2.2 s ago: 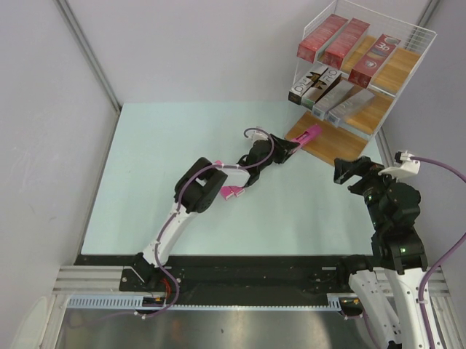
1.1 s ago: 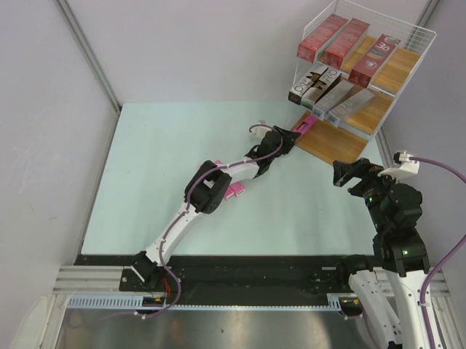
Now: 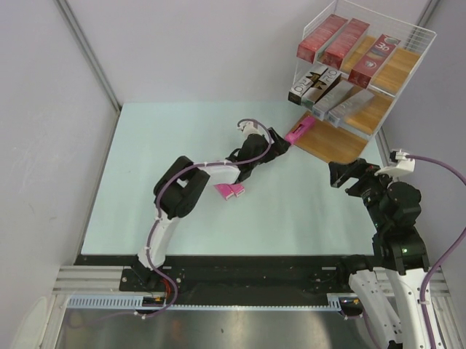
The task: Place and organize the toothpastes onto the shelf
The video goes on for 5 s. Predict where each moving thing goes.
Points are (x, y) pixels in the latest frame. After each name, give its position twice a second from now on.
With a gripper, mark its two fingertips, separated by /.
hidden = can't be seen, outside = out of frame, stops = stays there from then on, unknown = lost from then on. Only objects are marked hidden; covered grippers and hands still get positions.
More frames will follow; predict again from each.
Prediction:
pink toothpaste box: (228, 178) (228, 178) (228, 178) (228, 178) (228, 178) (227, 177) (229, 176) (234, 166) (236, 166) (234, 172) (235, 171)
robot's left gripper: (272, 152)/(289, 143) (241, 132)/(260, 127) (195, 148)/(218, 145) (184, 179)/(207, 175) (187, 181)/(209, 178) (187, 183)/(209, 180) (187, 183)/(208, 180) (193, 176)/(213, 173) (215, 166)/(229, 162) (226, 158)/(228, 157) (226, 157)/(229, 155)
robot's right gripper: (331, 162)/(356, 167) (313, 164)/(337, 167) (263, 181)/(286, 176) (242, 197)/(262, 189) (235, 200)/(253, 192) (231, 192)/(244, 187) (233, 189)/(241, 186) (241, 179)/(249, 174) (245, 184)/(252, 178) (245, 189)/(252, 182) (243, 185)/(262, 172)

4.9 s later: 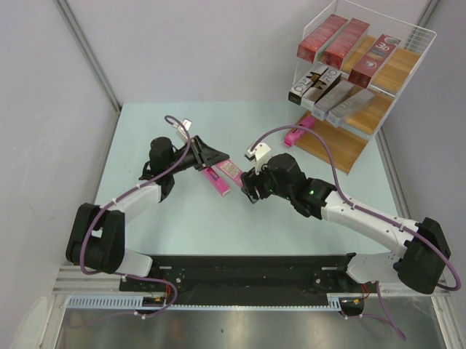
pink toothpaste box: (234, 172) (241, 164) (249, 149) (255, 147) (266, 146) (269, 154) (267, 168) (269, 171) (269, 172) (269, 172) (271, 168)
robot's left gripper: (226, 157)/(229, 156) (228, 145)/(229, 143) (237, 128)/(237, 126) (243, 128)/(243, 126) (244, 132)/(248, 128) (234, 138)/(241, 140) (240, 156)/(240, 162) (248, 167)/(249, 170) (249, 165)/(250, 168) (250, 165)/(250, 166) (250, 162)/(251, 163)
robot's right gripper: (243, 188)/(257, 176) (270, 153)/(286, 154) (269, 162)/(273, 163) (268, 161)/(269, 161) (279, 157)/(280, 157) (284, 172)/(286, 170) (284, 180)/(286, 177) (285, 181)/(287, 179) (286, 183)/(287, 180) (286, 184)/(288, 181) (293, 172)/(307, 168)

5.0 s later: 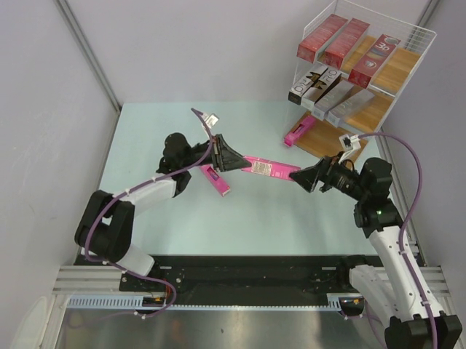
pink toothpaste box: (270, 168) (279, 166) (284, 174) (304, 163) (320, 148) (315, 142) (312, 139) stops
robot's left gripper: (251, 162)/(251, 163) (259, 168)/(260, 166) (267, 179)/(270, 176) (291, 168)/(294, 165) (311, 152)/(313, 148) (301, 152)/(303, 148) (302, 148)/(303, 144) (300, 151)/(307, 136) (285, 159)/(297, 146) (255, 133)/(276, 128) (216, 132)/(241, 132)
robot's right gripper: (291, 173)/(305, 169) (330, 159)/(351, 167) (355, 160)/(375, 177) (358, 161)/(377, 178) (358, 161)/(378, 178) (357, 164)/(377, 180) (356, 164)/(376, 180) (355, 164)/(375, 180) (349, 165)/(369, 179) (325, 166)/(346, 177) (265, 178)/(290, 177)

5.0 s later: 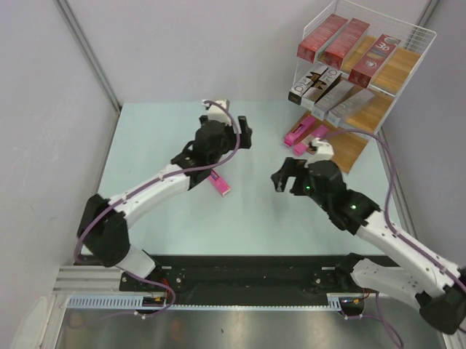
pink toothpaste box: (214, 177) (214, 177) (214, 177) (214, 177) (214, 177) (216, 176) (221, 170) (228, 170) (232, 171) stops
robot's left gripper: (225, 129)/(250, 129) (172, 157)/(195, 152) (175, 169)/(197, 163) (179, 171)/(199, 165) (180, 172)/(200, 167) (179, 172)/(199, 167) (184, 172)/(202, 167) (206, 165)/(217, 157) (221, 160)/(227, 154) (225, 159)/(228, 156) (228, 161)/(230, 159)
robot's right gripper: (274, 176)/(298, 177) (244, 188)/(267, 182) (238, 187)/(261, 180) (221, 192)/(243, 184) (212, 191)/(231, 183) (219, 187)/(228, 184) (227, 183)/(235, 179) (239, 183)/(248, 178) (243, 185)/(251, 179) stops

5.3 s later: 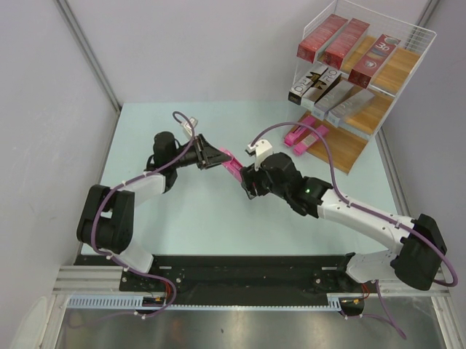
pink toothpaste box: (234, 167) (254, 149) (279, 143) (287, 138) (291, 142) (293, 143) (290, 146) (282, 156) stops
robot's left gripper: (229, 159)/(231, 157) (241, 138)/(241, 136) (265, 129)/(265, 128) (271, 130)/(271, 128) (277, 135)/(277, 134) (275, 140)/(278, 136) (242, 131)/(251, 127) (250, 140)/(247, 145) (268, 159)/(266, 163) stops
robot's right gripper: (243, 183)/(259, 173) (282, 154)/(302, 154) (300, 151)/(310, 153) (298, 150)/(304, 153) (303, 147)/(307, 151) (307, 149)/(310, 152) (301, 143)/(305, 144) (296, 156)/(299, 153) (296, 156)/(299, 153) (297, 156)/(300, 153) (300, 155)/(316, 147)

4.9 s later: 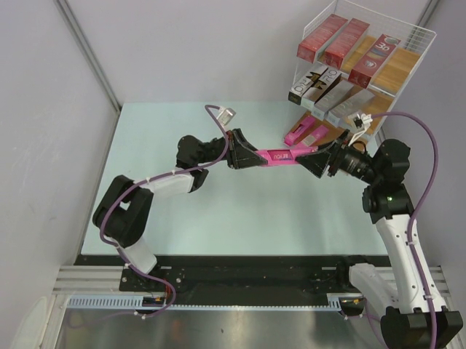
pink toothpaste box: (284, 156) (288, 162) (295, 171) (310, 168) (323, 157) (324, 152) (324, 147) (322, 144) stops
robot's left gripper: (268, 158)/(267, 160) (266, 165)/(266, 166) (278, 185)/(281, 183) (295, 175)/(299, 172) (313, 169)/(317, 166) (317, 166)/(321, 162) (316, 160)/(320, 156) (314, 154)/(318, 149) (313, 155)/(323, 142) (309, 163)/(321, 150) (294, 167)/(310, 161)
robot's right gripper: (297, 157)/(305, 150) (334, 144)/(358, 144) (376, 144)/(399, 158) (379, 145)/(402, 162) (379, 146)/(401, 162) (379, 148)/(403, 164) (378, 149)/(403, 164) (377, 150)/(402, 165) (376, 151)/(401, 166) (374, 151)/(398, 166) (369, 149)/(393, 163)

